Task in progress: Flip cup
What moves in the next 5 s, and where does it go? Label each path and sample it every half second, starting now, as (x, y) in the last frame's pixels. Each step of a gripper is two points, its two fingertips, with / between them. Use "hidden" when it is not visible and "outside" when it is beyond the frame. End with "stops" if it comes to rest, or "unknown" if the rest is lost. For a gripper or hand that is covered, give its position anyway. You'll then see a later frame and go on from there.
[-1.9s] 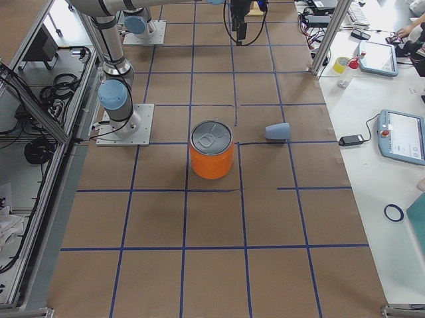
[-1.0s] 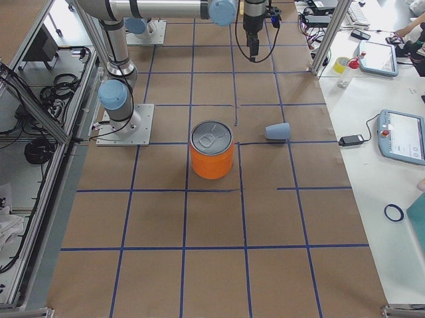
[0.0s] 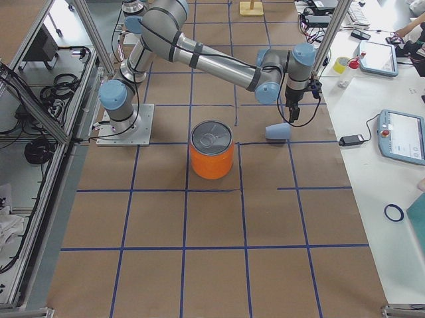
light blue cup: (278, 132) (278, 132) (278, 132) (278, 132) (277, 132) (277, 132) (276, 129) (274, 113) (271, 97) (264, 82) (252, 67)
robot's right gripper: (288, 108)/(291, 122) (286, 116)/(289, 130) (284, 122)/(288, 136) (285, 124)/(288, 139) (285, 124)/(287, 139) (284, 125)/(286, 140) (283, 128)/(284, 139) (284, 129)/(285, 134) (281, 105)/(283, 110) (266, 73)/(270, 77) (248, 55)/(253, 57)

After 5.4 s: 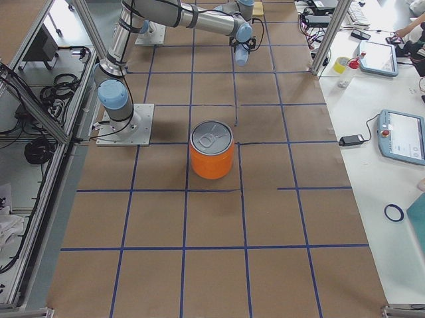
robot's left gripper: outside outside outside outside outside outside outside (235, 8)/(238, 13) (242, 28)/(245, 30) (242, 42)/(244, 44) (240, 52)/(242, 54)
robot's right gripper: (239, 54)/(244, 55) (235, 59)/(240, 59) (235, 59)/(240, 60) (233, 59)/(241, 59) (230, 55)/(245, 55) (232, 44)/(247, 45) (232, 45)/(248, 52) (228, 37)/(240, 48) (228, 31)/(235, 44) (230, 35)/(236, 48) (231, 35)/(235, 49)

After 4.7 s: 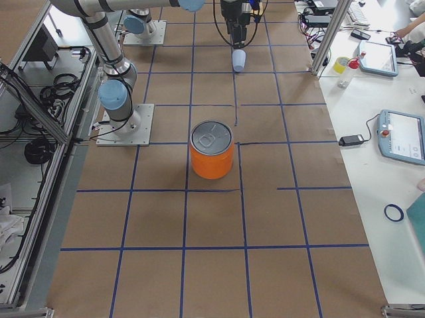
light blue cup: (238, 61) (238, 61) (238, 61) (244, 53) (249, 44) (252, 36) (255, 27) stops
robot's left gripper: (241, 47)/(243, 49) (239, 54)/(241, 56) (239, 58)/(240, 58) (245, 55)/(245, 55) (255, 42)/(255, 42) (261, 28)/(261, 29) (259, 26)/(259, 27) (256, 29)/(256, 30) (255, 29)/(255, 30) (254, 25)/(255, 29) (250, 5)/(251, 14)

